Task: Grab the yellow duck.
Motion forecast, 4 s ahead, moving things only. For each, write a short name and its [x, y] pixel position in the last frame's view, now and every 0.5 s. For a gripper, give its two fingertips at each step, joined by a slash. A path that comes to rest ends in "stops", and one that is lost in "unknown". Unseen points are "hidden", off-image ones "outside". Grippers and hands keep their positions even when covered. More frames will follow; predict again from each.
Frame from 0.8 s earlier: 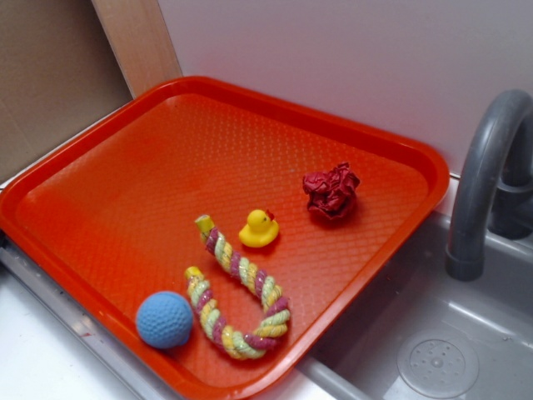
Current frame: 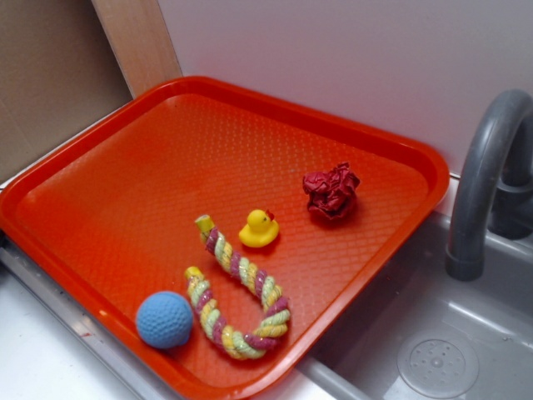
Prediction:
robot's right gripper: outside [4, 53]/[40, 50] [82, 101]/[135, 110] [138, 137]/[198, 146] [203, 177]/[261, 187] [241, 222]/[295, 240] [258, 240]/[297, 257] [241, 229]/[275, 242] [184, 130]/[220, 136]

